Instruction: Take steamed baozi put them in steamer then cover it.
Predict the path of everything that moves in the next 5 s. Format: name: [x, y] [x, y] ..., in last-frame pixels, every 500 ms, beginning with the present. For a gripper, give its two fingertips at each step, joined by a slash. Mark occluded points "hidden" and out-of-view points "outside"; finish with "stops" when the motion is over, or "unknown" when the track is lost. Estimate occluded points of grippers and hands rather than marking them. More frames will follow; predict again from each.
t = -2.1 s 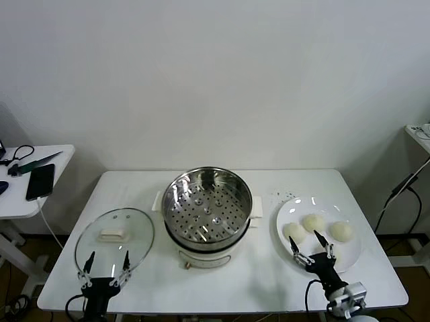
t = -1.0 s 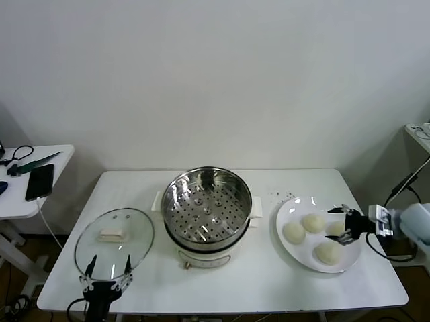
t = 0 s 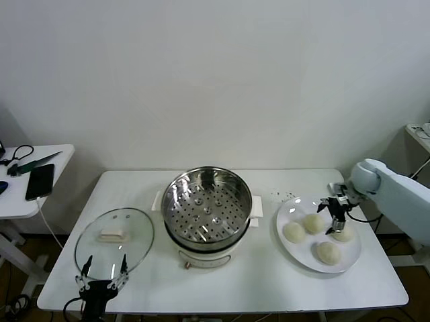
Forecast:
white baozi: [313, 223] [313, 223] [311, 220] [301, 199] [269, 169] [236, 177] [209, 184] [212, 189] stops
robot's left gripper: [92, 256]/[124, 254] [92, 257]/[124, 255] [92, 258]/[124, 256] [93, 259]/[125, 258] [92, 262]/[125, 260] [92, 262]/[124, 261] [89, 264]/[122, 261] [91, 264]/[124, 262] [93, 265]/[125, 263] [96, 263]/[128, 261] [97, 258]/[130, 256]
robot's right gripper: [317, 214]/[325, 235] [311, 214]/[320, 235] [311, 215]/[318, 231] [294, 183]/[304, 198] [247, 159]/[265, 169] [206, 172]/[227, 174] [200, 184]/[220, 184] [199, 189]/[223, 189] [201, 184]/[226, 185] [232, 160]/[256, 172] [285, 174]/[297, 197]

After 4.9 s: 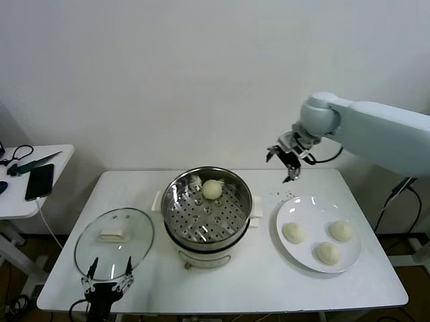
white baozi: [294, 233] [294, 233] [294, 233] [293, 232] [293, 228] [290, 203] [251, 166] [204, 180] [192, 200] [187, 209] [187, 210]
robot's left gripper: [98, 258]/[130, 256] [96, 260]/[128, 259] [93, 265]/[126, 263] [92, 265]/[125, 263] [93, 266]/[125, 263] [97, 266]/[129, 264] [103, 260]/[134, 259] [99, 256]/[131, 257] [97, 259]/[130, 260] stops
robot's right gripper: [276, 166]/[290, 189] [296, 202]/[304, 225] [295, 218]/[302, 241] [294, 223]/[299, 245] [293, 223]/[298, 241] [288, 191]/[292, 209] [245, 158]/[249, 177] [202, 175]/[207, 194] [189, 196]/[195, 215] [188, 198]/[195, 220] [212, 179]/[222, 201]

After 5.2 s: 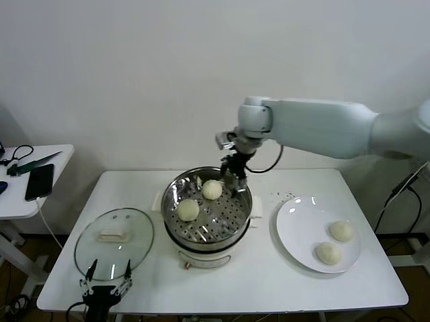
white baozi: [328, 253] [328, 253] [328, 253] [328, 253] [327, 252] [323, 241] [288, 203] [245, 184] [215, 211] [209, 229] [208, 232]
robot's left gripper: [97, 260]/[129, 260] [97, 260]/[129, 259] [95, 263]/[127, 262] [99, 263]/[131, 263] [100, 264]/[132, 264] [100, 266]/[132, 265] [98, 266]/[130, 265] [95, 265]/[128, 265] [92, 269]/[124, 268] stops
robot's right gripper: [229, 176]/[239, 199] [283, 193]/[293, 217] [316, 226]/[328, 250] [325, 239]/[336, 264] [324, 243]/[334, 265] [319, 233]/[330, 253] [284, 182]/[302, 195] [227, 179]/[249, 185] [200, 215]/[224, 215] [198, 233]/[223, 230] [196, 225]/[224, 222]

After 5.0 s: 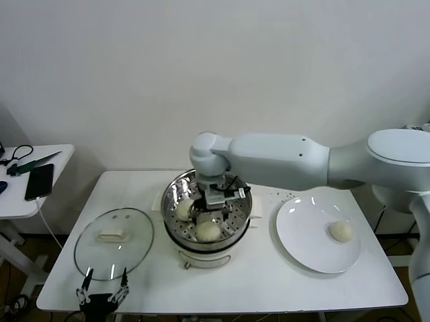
white baozi: [341, 231] [341, 231] [341, 231] [341, 231] [341, 231] [341, 231] [336, 226] [295, 190] [256, 174] [232, 190] [229, 203]
robot's left gripper: [92, 269]/[125, 268] [95, 267]/[127, 266] [97, 266]/[129, 265] [97, 267]/[129, 266] [98, 267]/[130, 266] [99, 267]/[130, 266] [101, 267]/[133, 266] [108, 261]/[139, 262] [120, 254]/[150, 256] stops
robot's right gripper: [197, 223]/[225, 220] [215, 177]/[241, 185] [280, 173]/[296, 194] [325, 201]/[334, 223] [342, 216]/[349, 239] [341, 222]/[347, 244] [338, 219]/[343, 238] [302, 179]/[305, 198] [252, 165]/[255, 185] [231, 182]/[235, 201] [231, 196]/[236, 216]

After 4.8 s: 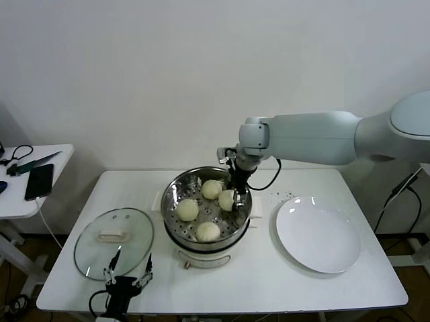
robot's left gripper: [120, 250]/[150, 253] [122, 251]/[152, 254] [121, 252]/[151, 255] [116, 253]/[147, 256] [108, 246]/[139, 249] [101, 237]/[132, 243] [95, 228]/[116, 243] [107, 223]/[114, 240] [107, 218]/[110, 235] [107, 212]/[112, 228] [109, 218]/[112, 226]
robot's right gripper: [230, 192]/[235, 211] [230, 196]/[236, 218] [228, 188]/[234, 210] [226, 166]/[228, 191] [242, 149]/[231, 171] [272, 155]/[254, 171] [293, 177]/[273, 189] [303, 194]/[282, 205] [302, 199]/[281, 210] [299, 204]/[279, 215] [298, 209]/[278, 220]

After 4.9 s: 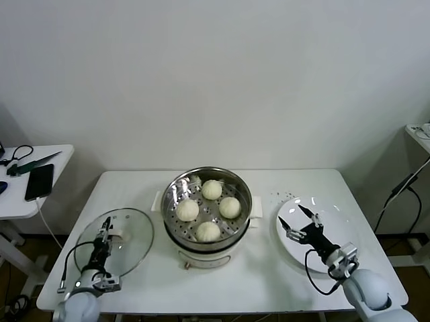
glass lid with white handle: [114, 243] [112, 243] [103, 241] [85, 232] [97, 205] [148, 195] [182, 201] [205, 204] [206, 207] stops
robot's left gripper: [108, 216]/[112, 226] [110, 221]/[111, 223] [100, 217]/[101, 218] [79, 209]/[80, 210] [90, 179]/[91, 181] [138, 165]/[138, 167] [176, 170]/[177, 171] [199, 173]/[200, 175] [202, 175]/[202, 177] stops
robot's right gripper: [298, 208]/[278, 219] [297, 209]/[277, 220] [300, 208]/[280, 219] [302, 205]/[282, 216] [302, 204]/[282, 216] [304, 203]/[284, 214] [311, 204]/[291, 215] [314, 204]/[293, 214] stops

